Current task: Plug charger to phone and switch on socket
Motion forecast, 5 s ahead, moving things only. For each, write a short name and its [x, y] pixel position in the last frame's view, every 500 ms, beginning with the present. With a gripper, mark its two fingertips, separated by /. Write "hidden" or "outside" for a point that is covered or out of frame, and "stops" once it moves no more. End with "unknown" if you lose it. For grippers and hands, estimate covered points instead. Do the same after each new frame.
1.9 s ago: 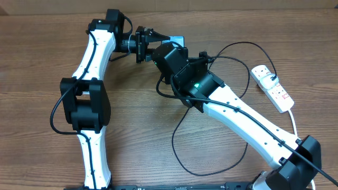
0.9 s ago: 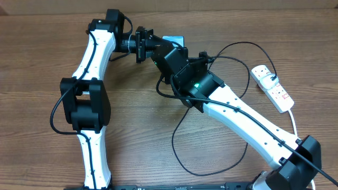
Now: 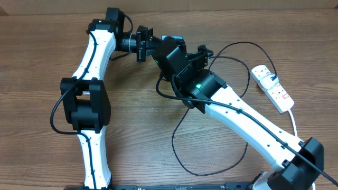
Galaxy smartphone: [173, 52] [171, 41] [161, 37] [153, 37] [150, 34] [149, 30] stops
robot's left gripper: [169, 45]/[169, 45] [168, 41]/[168, 41] [157, 38]/[157, 38] [141, 40]/[141, 40] [151, 36]/[151, 36] [144, 31]/[144, 31] stops
robot's right gripper: [169, 40]/[172, 58] [213, 39]/[236, 59] [224, 65]/[246, 83] [204, 79]/[226, 92] [193, 88]/[210, 95] [194, 95]/[205, 100] [187, 102]/[197, 106] [187, 103]/[197, 107] [189, 105]/[195, 108] stops

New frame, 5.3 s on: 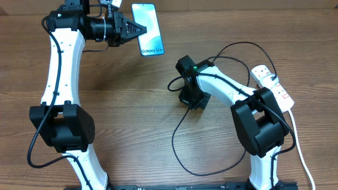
Galaxy smartphone: [147, 30] [147, 28] [151, 22] [170, 25] [176, 27] [177, 28] [181, 31] stops
black charger cable: [224, 104] [224, 103] [224, 100] [223, 97] stops
robot's left gripper: [144, 31]/[144, 31] [144, 29]/[144, 29] [146, 21]/[146, 21] [165, 27]/[165, 27] [172, 29]/[172, 29] [173, 31]/[173, 31] [177, 34]/[177, 34] stops
robot's right gripper: [192, 106]/[192, 106] [190, 101]/[190, 101] [190, 86]/[190, 86] [181, 85]/[181, 85] [181, 84]/[181, 84] [178, 78]/[178, 78] [181, 76]/[181, 76] [182, 76]/[182, 76] [181, 75]/[181, 75] [185, 82]/[185, 82] [186, 80]/[186, 80]

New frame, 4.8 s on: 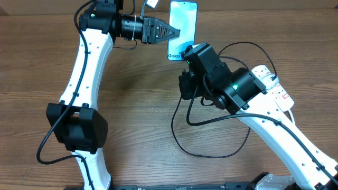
robot's right gripper: [185, 83]/[185, 83] [188, 82]/[188, 82] [186, 83]/[186, 83] [184, 81]/[184, 81] [182, 78]/[182, 78] [183, 74]/[183, 74] [182, 75]/[182, 75] [182, 73]/[182, 73] stops

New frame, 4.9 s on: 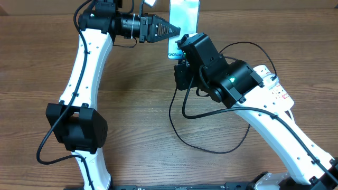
Galaxy smartphone: [184, 27] [184, 28] [184, 29] [176, 40] [167, 54] [164, 64] [169, 70] [170, 71] [166, 74] [166, 79] [164, 80]
black charger cable: [222, 93] [222, 93] [222, 93] [221, 96] [219, 99] [218, 101] [219, 103] stops
robot's left gripper: [178, 31]/[178, 31] [179, 31]/[179, 31] [179, 31]/[179, 31] [168, 39]/[168, 39] [160, 56]/[160, 56] [161, 65]/[161, 65] [167, 70]/[167, 70] [168, 71]/[168, 71] [164, 75]/[164, 75] [161, 79]/[163, 78] [146, 81]/[165, 76]
robot's right gripper: [181, 71]/[181, 71] [180, 61]/[180, 61] [178, 73]/[194, 68] [173, 77]/[203, 69] [220, 50]/[250, 56] [228, 47]/[258, 55] stops

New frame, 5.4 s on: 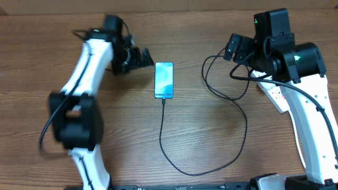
robot's left gripper: [131, 72]/[152, 65] [89, 80]/[122, 76] [72, 148]/[104, 142] [69, 157]/[97, 144] [71, 162]/[98, 148] stops
robot's right gripper: [228, 49]/[258, 57] [228, 49]/[258, 57] [228, 47]/[258, 55] [228, 47]/[258, 55] [228, 47]/[258, 55] [228, 49]/[258, 56] [231, 55]/[260, 60] [246, 82]/[274, 87] [247, 101]/[275, 103] [246, 103]/[273, 104] [241, 105]/[268, 105]

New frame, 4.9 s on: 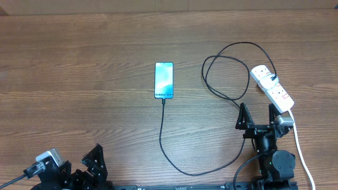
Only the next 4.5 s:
robot's left gripper: [71, 163]/[98, 148] [71, 163]/[98, 148] [71, 163]/[98, 148] [71, 163]/[98, 148] [71, 163]/[98, 148] [61, 129]/[92, 120] [69, 106]/[102, 102] [72, 108]/[103, 103] [77, 113]/[106, 108] [81, 114]/[110, 110]

